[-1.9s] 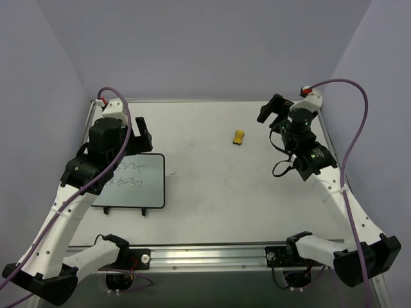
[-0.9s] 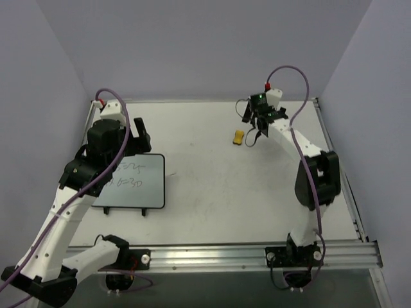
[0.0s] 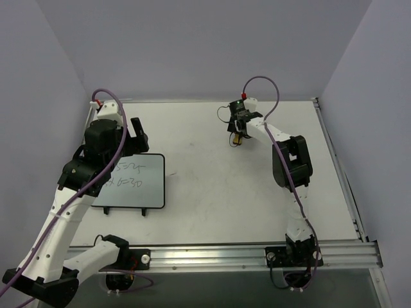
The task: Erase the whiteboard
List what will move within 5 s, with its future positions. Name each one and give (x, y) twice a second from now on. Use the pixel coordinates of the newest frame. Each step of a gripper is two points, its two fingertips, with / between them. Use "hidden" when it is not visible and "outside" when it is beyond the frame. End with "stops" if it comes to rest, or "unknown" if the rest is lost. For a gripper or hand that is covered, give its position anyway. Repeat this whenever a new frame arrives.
yellow bone-shaped eraser: (238, 137) (238, 137) (238, 137) (238, 137) (238, 137) (238, 137) (238, 138) (239, 140) (224, 137) hidden hidden
left gripper: (135, 118)/(119, 123) (134, 117)/(118, 123) (133, 117)/(117, 123) (133, 118)/(117, 123) (132, 118)/(116, 123) (132, 117)/(116, 123) (132, 117)/(116, 123) (121, 116)/(106, 123) (81, 138)/(71, 149) (67, 141)/(62, 155) (68, 154)/(65, 167)
right gripper: (230, 131)/(243, 134) (231, 133)/(243, 137) (231, 134)/(243, 138) (231, 136)/(243, 139) (231, 137)/(243, 139) (230, 135)/(243, 139) (232, 137)/(243, 139) (234, 139)/(244, 141) (216, 137)/(226, 139) (180, 154)/(190, 155) (158, 176)/(167, 172)

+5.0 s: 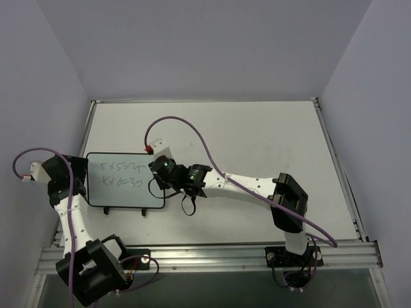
left gripper: (68, 155)/(66, 168) (71, 163)/(69, 175) (83, 166)/(83, 179) (90, 167)/(90, 181) (93, 168)/(92, 182) (94, 169)/(92, 182) (94, 168)/(91, 181) (50, 154)/(48, 170) (31, 132)/(28, 149) (29, 125)/(25, 143) (47, 141)/(43, 156)
right gripper: (157, 177)/(165, 173) (147, 181)/(155, 177) (147, 179)/(156, 174) (148, 178)/(157, 172) (148, 176)/(157, 170) (145, 175)/(154, 169) (142, 175)/(151, 169) (140, 175)/(149, 169) (142, 168)/(151, 162) (141, 166)/(150, 160) (137, 172)/(146, 166)

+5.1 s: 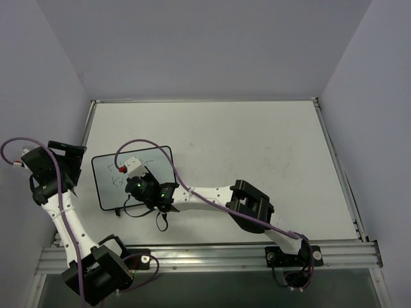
left gripper: (49, 143)/(46, 158) (62, 158)/(59, 170) (57, 154)/(57, 167) (85, 150)/(80, 168) (90, 153)/(82, 171) (91, 152)/(81, 170) (97, 149)/(83, 167) (102, 153)/(86, 168) (104, 153)/(92, 167) stops
right gripper: (137, 173)/(146, 167) (137, 173)/(146, 167) (137, 173)/(146, 167) (137, 173)/(146, 167) (138, 172)/(147, 166) (138, 171)/(147, 165) (139, 170)/(149, 165) (139, 171)/(150, 166) (140, 169)/(150, 164) (142, 160)/(153, 155) (142, 153)/(152, 148)

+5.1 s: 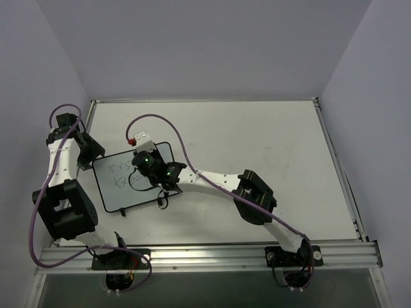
black-framed whiteboard: (136, 177) (136, 177) (138, 175) (142, 172) (142, 173) (142, 175) stops
left gripper: (104, 155)/(93, 167) (104, 155)/(93, 167) (105, 155)/(94, 167) (107, 157)/(96, 169) (107, 160)/(97, 172) (109, 165)/(98, 177) (112, 167)/(100, 179) (111, 152)/(99, 164) (121, 142)/(111, 150) (132, 145)/(126, 150) (135, 149)/(131, 153)
right gripper: (141, 151)/(152, 146) (130, 169)/(140, 164) (137, 169)/(146, 164) (147, 157)/(157, 153) (148, 158)/(158, 155) (150, 162)/(160, 158) (151, 164)/(162, 161) stops

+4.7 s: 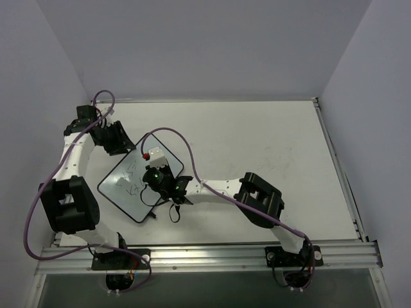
yellow bone-shaped eraser: hidden hidden hidden hidden (139, 180) hidden hidden (146, 167) (147, 163) hidden hidden
right gripper: (152, 165)/(162, 162) (151, 164)/(161, 161) (150, 164)/(161, 160) (134, 180)/(144, 176) (129, 184)/(139, 181) (135, 177)/(145, 174) (130, 186)/(140, 182) (139, 172)/(148, 170) (145, 160)/(154, 158) (133, 165)/(142, 163) (118, 180)/(128, 176)

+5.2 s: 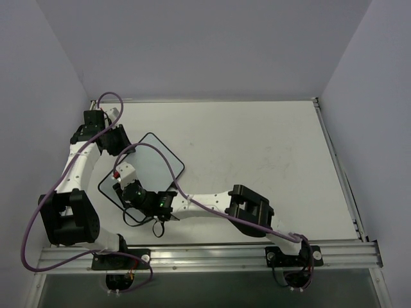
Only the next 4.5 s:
yellow bone-shaped eraser: hidden hidden (134, 161) (142, 153) hidden hidden hidden hidden hidden (150, 161)
right gripper: (115, 187)/(124, 182) (118, 178)/(127, 174) (128, 161)/(138, 159) (141, 148)/(150, 147) (139, 151)/(149, 150) (117, 179)/(127, 174) (111, 187)/(120, 182) (126, 162)/(135, 159) (125, 169)/(134, 166) (134, 167)/(144, 165)

